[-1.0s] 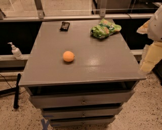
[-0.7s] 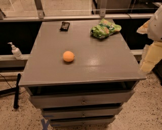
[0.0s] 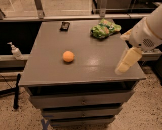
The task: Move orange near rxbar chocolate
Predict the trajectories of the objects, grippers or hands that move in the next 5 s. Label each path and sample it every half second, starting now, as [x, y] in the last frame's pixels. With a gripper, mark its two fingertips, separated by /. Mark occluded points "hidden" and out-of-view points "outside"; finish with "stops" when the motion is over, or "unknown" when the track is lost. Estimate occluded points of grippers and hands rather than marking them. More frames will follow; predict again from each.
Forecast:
orange: [69, 56] [69, 56] [69, 56] [69, 56] [69, 56] [68, 56] [68, 56] [69, 53] [72, 47] [68, 43] [66, 34]
robot gripper: [117, 72]/[121, 37] [94, 70]/[102, 38] [80, 69]/[90, 39] [70, 69]/[81, 40] [64, 68]/[76, 43] [60, 64]/[69, 48] [61, 60]/[67, 49] [63, 56]/[67, 47] [65, 50]/[70, 41] [62, 46]/[67, 37] [60, 37]/[65, 28]

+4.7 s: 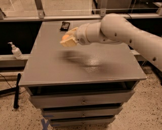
orange: [67, 40] [65, 31] [66, 26] [67, 25] [68, 27] [68, 28] [68, 29] stops
robot gripper: [61, 43]/[65, 34] [60, 34]/[64, 25] [61, 29]/[65, 21] [62, 27]/[66, 20] [63, 29]/[67, 22] [63, 31]/[67, 23] [63, 32]/[67, 24] [63, 32]/[67, 25] [63, 32]/[67, 25] [61, 39]/[74, 19] [62, 37]/[75, 19]

